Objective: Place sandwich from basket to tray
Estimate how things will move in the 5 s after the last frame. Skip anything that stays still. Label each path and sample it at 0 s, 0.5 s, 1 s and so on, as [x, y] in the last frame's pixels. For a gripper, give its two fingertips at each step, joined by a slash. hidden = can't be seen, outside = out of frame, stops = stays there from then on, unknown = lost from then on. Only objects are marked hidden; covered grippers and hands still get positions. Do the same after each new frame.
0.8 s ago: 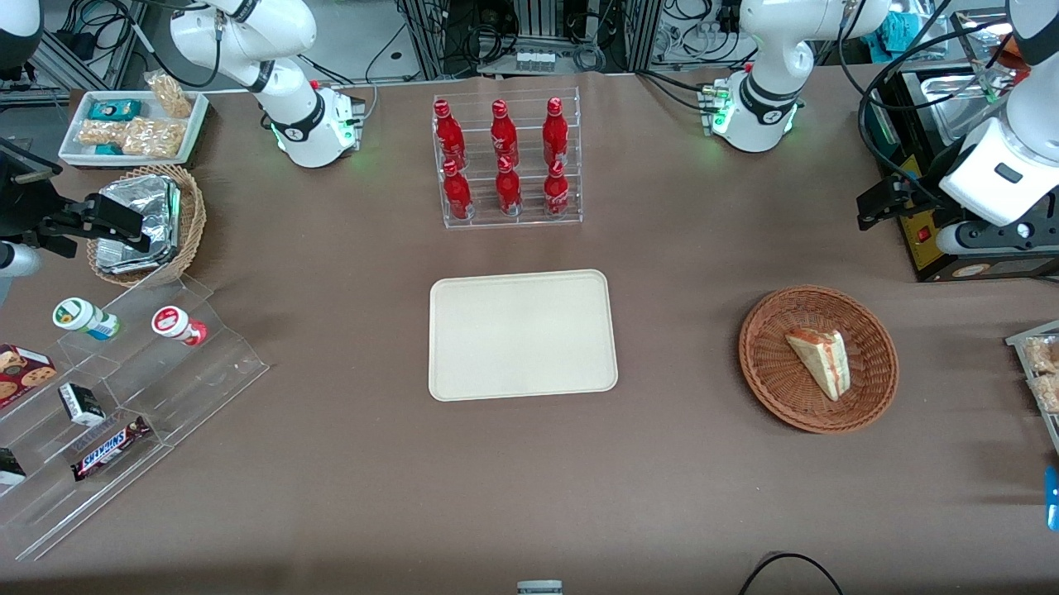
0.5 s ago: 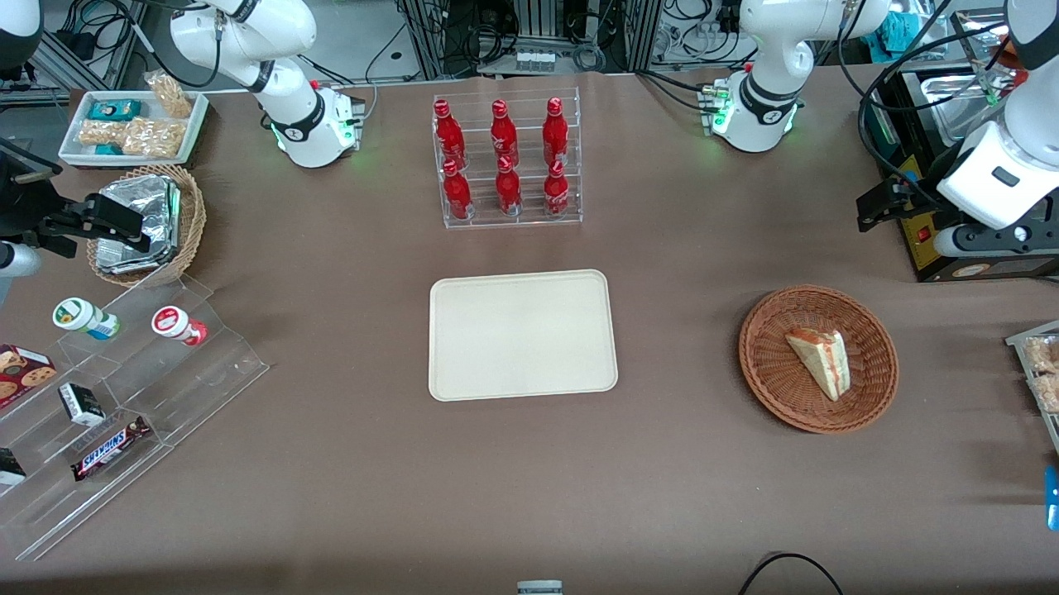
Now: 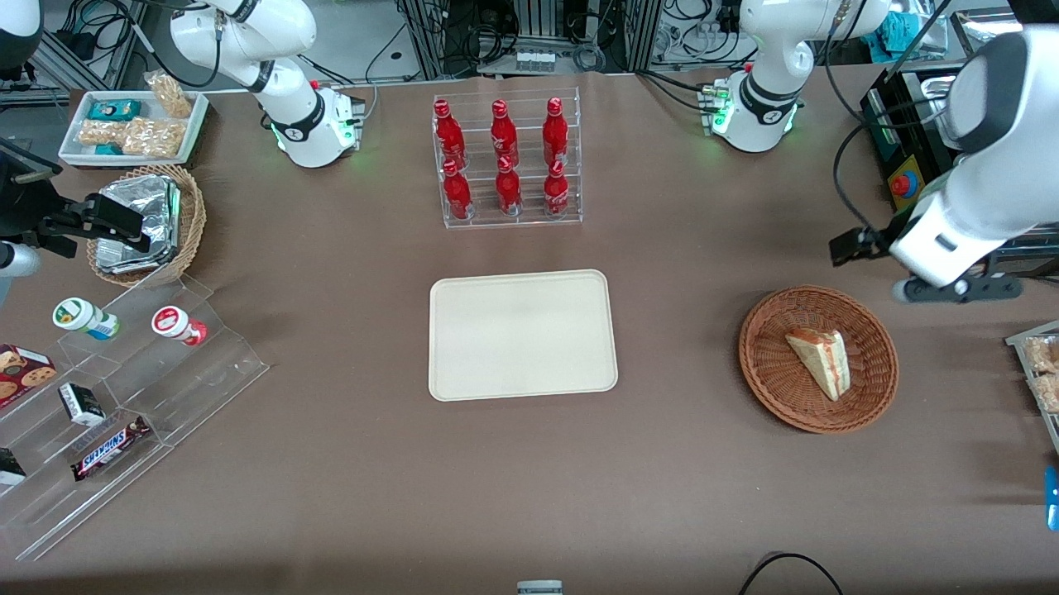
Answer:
wrapped triangular sandwich: [822, 360] [822, 360] [822, 360] [822, 360] [819, 355] [767, 341] [638, 336] [542, 333] [516, 334] stops
gripper: [838, 260]/[899, 258] [812, 309]/[864, 305] [813, 353]/[853, 332] [810, 365]/[842, 340] [817, 351]/[831, 341] [783, 325]/[791, 322] [628, 315]/[635, 314] [526, 317]/[533, 317] [512, 318]/[523, 317] [500, 314]/[544, 311] [561, 308]/[611, 298]

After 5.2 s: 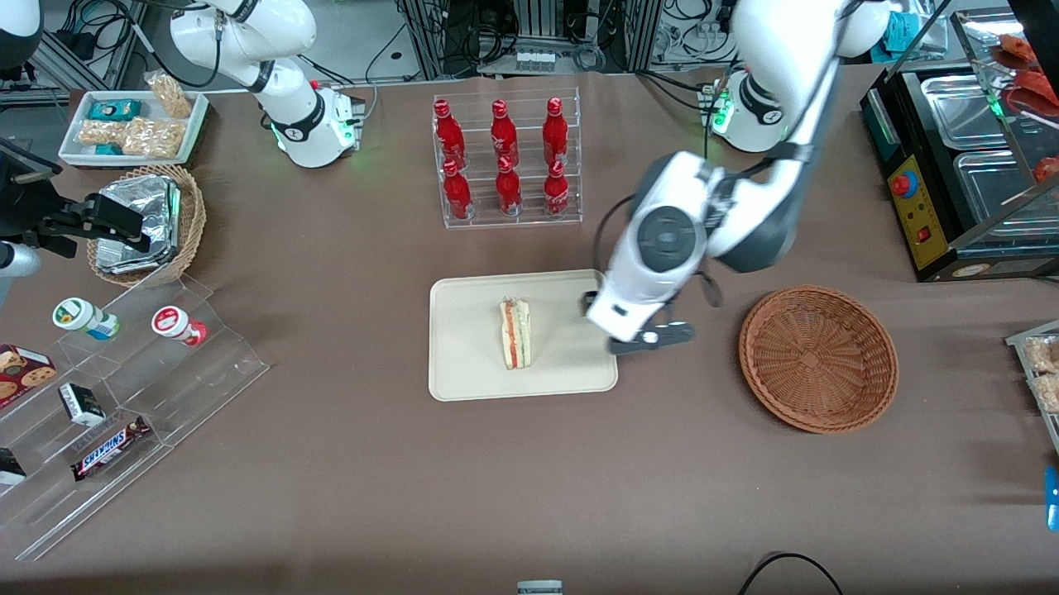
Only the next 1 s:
gripper: [600, 311]/[650, 302] [719, 281]/[776, 273] [820, 248]/[883, 246]

